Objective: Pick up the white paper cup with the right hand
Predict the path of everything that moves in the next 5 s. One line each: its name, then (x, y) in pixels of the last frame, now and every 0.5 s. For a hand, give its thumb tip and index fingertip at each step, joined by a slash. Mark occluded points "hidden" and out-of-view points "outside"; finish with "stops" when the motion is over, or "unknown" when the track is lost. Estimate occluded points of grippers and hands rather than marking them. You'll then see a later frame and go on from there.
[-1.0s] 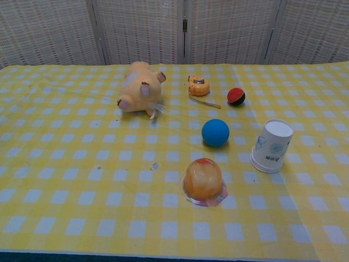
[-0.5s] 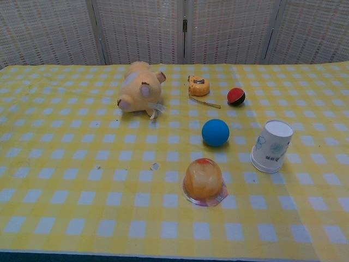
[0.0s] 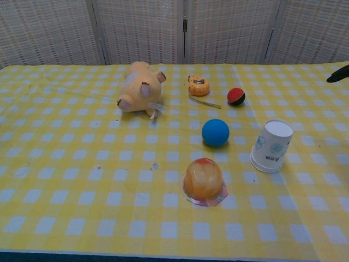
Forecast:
white paper cup with light blue print: (272, 145) (272, 145) (272, 144) (272, 144) (272, 144) (272, 135) (276, 131) (274, 128) (273, 138) (274, 130) (299, 97)
white paper cup with leaf and flower print: (271, 147) (271, 147) (271, 147) (271, 147) (271, 147) (271, 138) (274, 134) (272, 131) (272, 141) (262, 147) (261, 148)
five-fingered robot hand: (348, 124)/(327, 81) (315, 141)/(279, 106) (297, 141)/(267, 114) (291, 139)/(264, 118) (288, 139)/(264, 122) (289, 129)/(265, 112) (294, 126)/(269, 109) (293, 121)/(269, 104) (291, 132)/(268, 115) (293, 122)/(269, 106) (324, 88)/(297, 70)

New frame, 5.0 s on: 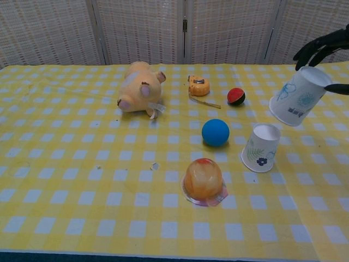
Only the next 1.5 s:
white paper cup with light blue print: (299, 97) (319, 124) (300, 143) (294, 147)
five-fingered robot hand: (324, 88)/(297, 70) (342, 117)/(315, 100) (321, 136)/(296, 118) (316, 140)/(290, 118)

